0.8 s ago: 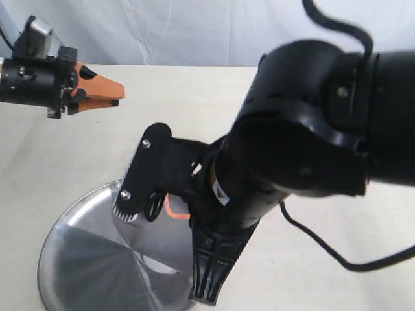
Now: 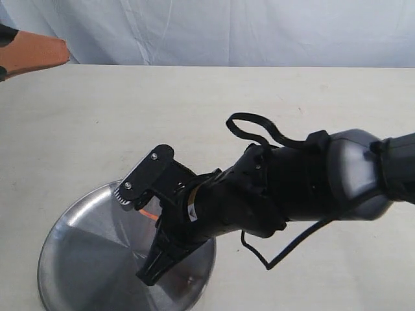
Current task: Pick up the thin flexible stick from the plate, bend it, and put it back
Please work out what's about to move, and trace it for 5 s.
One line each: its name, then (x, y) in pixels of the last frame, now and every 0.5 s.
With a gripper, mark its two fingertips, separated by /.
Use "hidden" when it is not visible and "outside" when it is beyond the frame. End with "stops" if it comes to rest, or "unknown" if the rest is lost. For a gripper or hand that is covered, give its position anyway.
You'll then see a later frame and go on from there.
thin orange flexible stick: (156, 219) (154, 232) (153, 239) stops
robot's left gripper: (65, 54)/(65, 54) (58, 70)/(58, 70) (58, 74)/(58, 74) (34, 88)/(34, 88) (28, 83)/(28, 83) (28, 83)/(28, 83) (28, 83)/(28, 83) (28, 83)/(28, 83) (20, 77)/(20, 77) outside outside
robot's right gripper: (161, 233)/(162, 232) (163, 238)/(163, 236) (158, 231)/(163, 224) (201, 171)/(201, 171) (261, 117)/(261, 117) (400, 52)/(400, 52) outside outside stops

